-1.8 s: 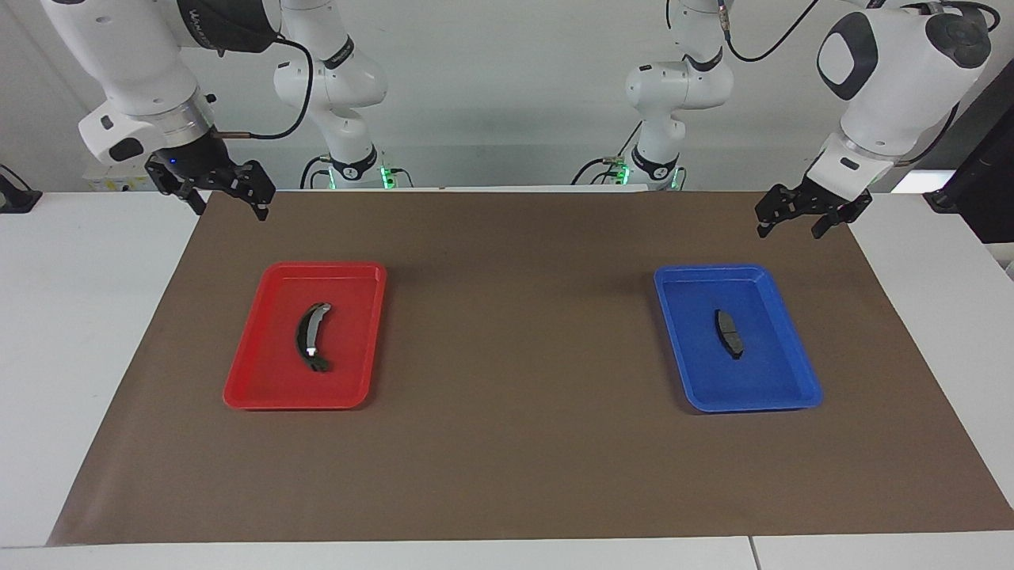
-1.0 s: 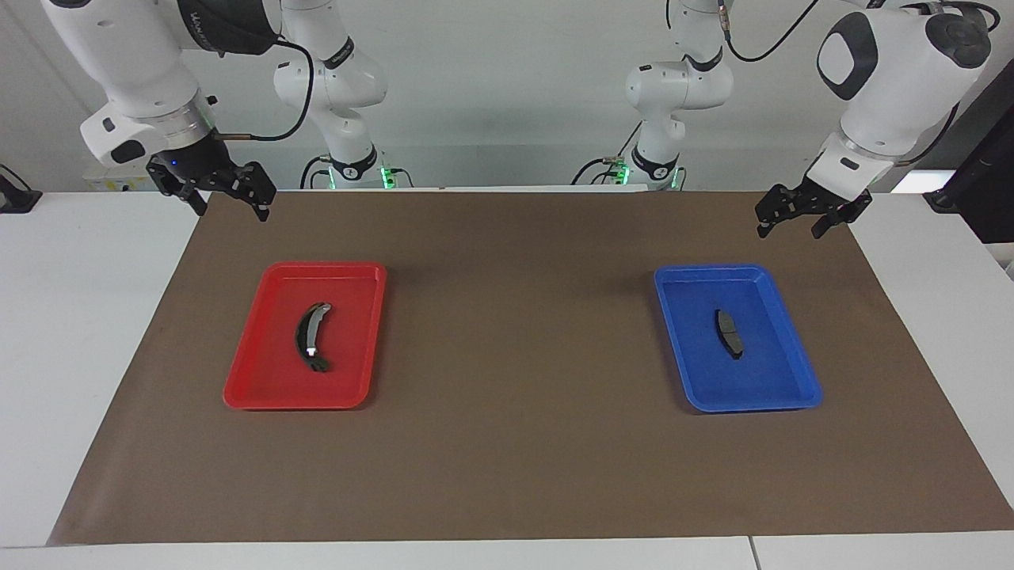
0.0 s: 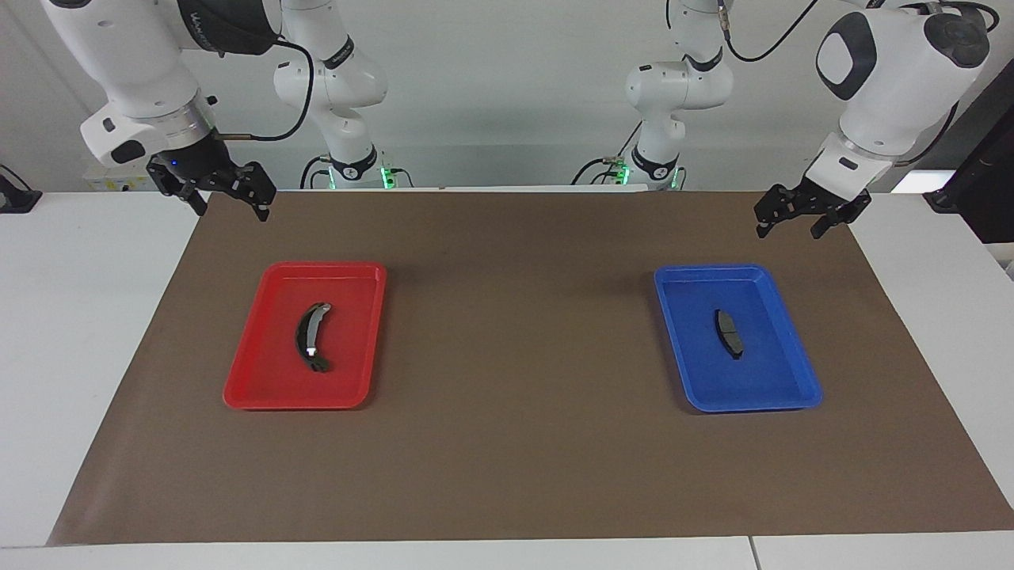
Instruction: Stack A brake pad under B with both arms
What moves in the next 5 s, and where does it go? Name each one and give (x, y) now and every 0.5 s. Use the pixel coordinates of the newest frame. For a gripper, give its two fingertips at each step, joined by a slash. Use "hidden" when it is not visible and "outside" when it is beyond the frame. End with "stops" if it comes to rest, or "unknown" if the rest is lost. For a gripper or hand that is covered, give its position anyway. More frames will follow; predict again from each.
small dark brake pad: (729, 332) (729, 332) (729, 332) (729, 332) (729, 332) (730, 328) (683, 321) (583, 313) (535, 313) (526, 318) (526, 318)
robot's left gripper: (767, 232)/(818, 232) (758, 259)/(808, 259) (735, 311)/(780, 310) (720, 340)/(762, 339) (715, 342)/(752, 341) (727, 334)/(745, 334) (696, 332)/(715, 334) (558, 309)/(576, 310) (522, 327)/(539, 326) (515, 327)/(541, 326) (562, 334)/(604, 332)
robot's right gripper: (203, 210)/(261, 216) (203, 210)/(261, 216) (204, 211)/(262, 216) (205, 211)/(263, 217) (205, 211)/(263, 217) (205, 211)/(262, 216) (209, 223)/(265, 229) (242, 281)/(292, 280) (273, 331)/(317, 330) (290, 338)/(330, 336) (300, 340)/(321, 338)

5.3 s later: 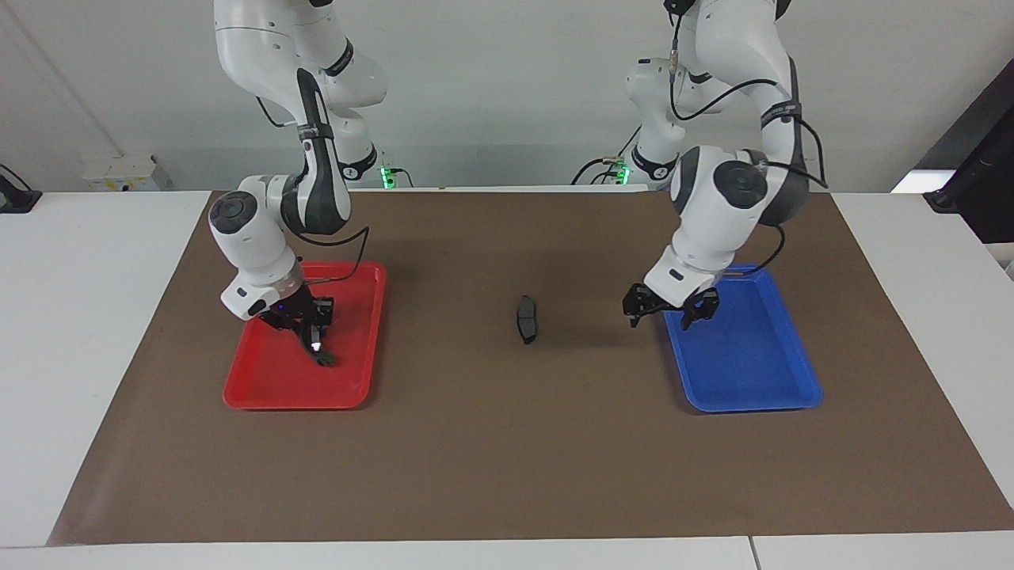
curved brake shoe with silver rib: (315, 331) (368, 321) (472, 309) (505, 312) (519, 315) stops
robot's left gripper: (635, 324)/(682, 326) (737, 290)/(789, 297) (771, 242)/(824, 250) (771, 231)/(824, 239) stops
robot's right gripper: (302, 336)/(322, 334) (359, 322)/(380, 321) (456, 309)/(476, 309) (504, 314)/(523, 315) (504, 317)/(523, 318) (497, 315)/(530, 317) (467, 316)/(510, 321) (353, 302)/(401, 312) (254, 259)/(307, 268) (213, 219)/(270, 227) (201, 208)/(260, 215)

